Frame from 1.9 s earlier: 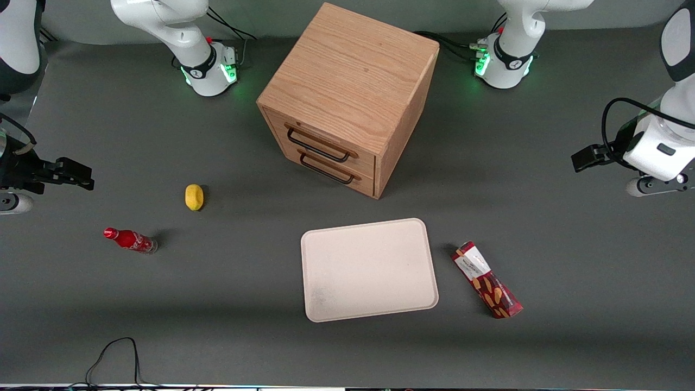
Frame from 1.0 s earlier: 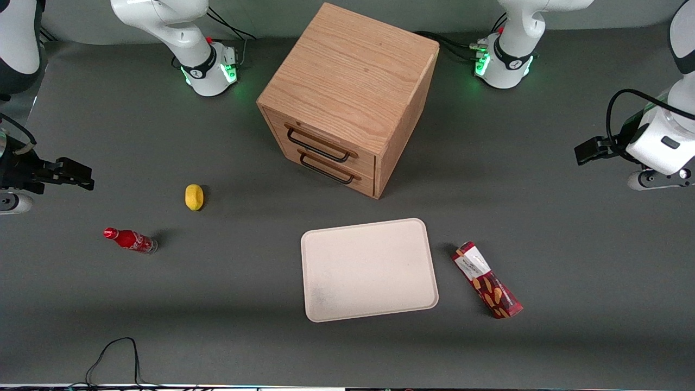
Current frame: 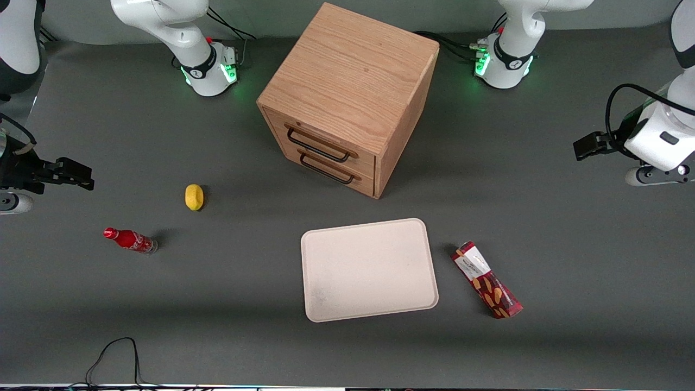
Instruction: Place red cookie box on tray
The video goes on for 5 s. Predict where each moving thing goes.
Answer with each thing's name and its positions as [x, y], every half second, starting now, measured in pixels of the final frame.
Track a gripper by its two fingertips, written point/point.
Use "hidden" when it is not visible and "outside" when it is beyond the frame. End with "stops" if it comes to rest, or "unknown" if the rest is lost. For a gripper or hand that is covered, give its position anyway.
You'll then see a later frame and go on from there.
red cookie box: [486, 280] [486, 280] [486, 280] [486, 280] [486, 280] [486, 280] [486, 280] [486, 280] [486, 280] [488, 275] [507, 246]
gripper: [579, 156]/[625, 151] [579, 156]/[625, 149] [529, 184]/[569, 167] [505, 210]/[541, 189] [497, 237]/[530, 217] [478, 274]/[506, 256] [477, 280]/[502, 263] [475, 282]/[500, 265] [480, 279]/[491, 273] [485, 276]/[486, 276] [495, 260]/[496, 259]

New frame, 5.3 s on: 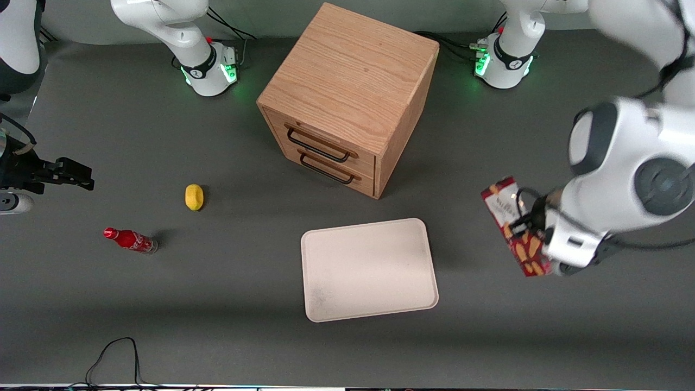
red cookie box: [519, 227] [535, 172] [473, 198] [432, 229] [416, 250] [417, 257] stops
gripper: [520, 221]/[521, 221] [531, 168]/[532, 168] [480, 187]/[481, 187] [414, 241]/[415, 240] [412, 248]/[413, 248] [419, 255]/[420, 255] [417, 260]/[418, 260] [411, 260]/[424, 258] [403, 262]/[434, 256] [403, 262]/[434, 256] [420, 252]/[453, 245]

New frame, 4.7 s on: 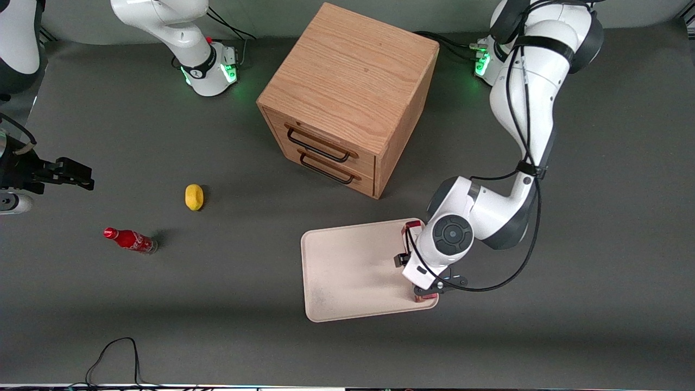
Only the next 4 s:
gripper: [406, 262]/[437, 256] [431, 234]/[467, 226] [482, 187]/[521, 181] [548, 169]/[591, 164] [564, 163]/[607, 157] [595, 150]/[641, 145] [597, 149]/[642, 142] [606, 149]/[650, 141] [608, 149]/[652, 141]

